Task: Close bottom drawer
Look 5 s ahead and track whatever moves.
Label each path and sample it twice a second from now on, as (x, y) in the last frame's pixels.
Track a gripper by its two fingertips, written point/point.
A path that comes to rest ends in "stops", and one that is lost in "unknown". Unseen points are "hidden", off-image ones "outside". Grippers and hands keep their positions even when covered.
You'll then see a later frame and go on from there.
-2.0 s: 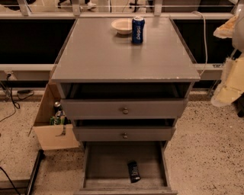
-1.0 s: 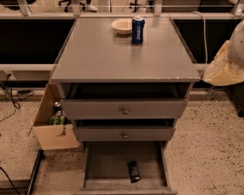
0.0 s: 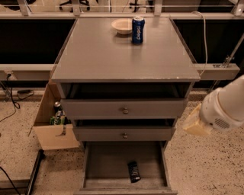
robot gripper: (184, 125)/(184, 128) (181, 135)/(181, 138) (182, 135)/(180, 144) (183, 132)/(180, 148) (185, 128)/(180, 152) (190, 118)/(181, 162) (186, 124)/(179, 158) (184, 146)/(181, 157) (183, 162)/(183, 165) (183, 172)/(182, 175) (180, 177)/(180, 180)

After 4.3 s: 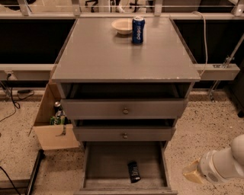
robot gripper: (183, 171)/(183, 174) (181, 175)/(181, 178) (179, 179)/(178, 183) (176, 184)/(175, 187) (172, 188)/(172, 190) (168, 192)/(168, 193) (166, 193)/(166, 193) (166, 193)/(165, 193) (165, 193)/(165, 193) (164, 193)/(164, 193) (162, 193)/(162, 193)

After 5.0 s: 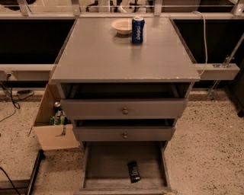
gray wooden drawer: (125, 169) (125, 169) (125, 167) (125, 164) (125, 161) (125, 159) (125, 158) (125, 157) (125, 155) (125, 153) (125, 151)
dark blue snack bar: (134, 172) (134, 171) (133, 169) (133, 165) (133, 161) (133, 159) (133, 157) (133, 155) (133, 153) (133, 151) (132, 148)
robot gripper: (162, 193)/(162, 193) (160, 193)/(160, 193) (157, 192)/(157, 193) (155, 188)/(155, 191) (153, 184)/(152, 186) (149, 180)/(148, 183) (146, 178)/(146, 181) (145, 177)/(144, 179) (143, 175)/(142, 177) (141, 172)/(140, 175) (141, 169)/(140, 171)

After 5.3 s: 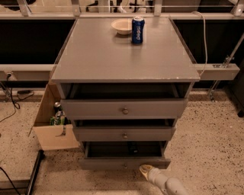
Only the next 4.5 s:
gray wooden drawer: (125, 149) (125, 144) (124, 142) (124, 140) stops
dark blue snack bar: (132, 145) (132, 139) hidden hidden hidden hidden hidden hidden hidden hidden
robot gripper: (141, 166)/(140, 168) (140, 159)/(138, 162) (139, 156)/(137, 158) (137, 153)/(136, 155) (137, 153)/(135, 155) (138, 155)/(137, 157) (141, 162)/(140, 165) (142, 161)/(140, 166) (145, 158)/(139, 170) (148, 155)/(138, 175)

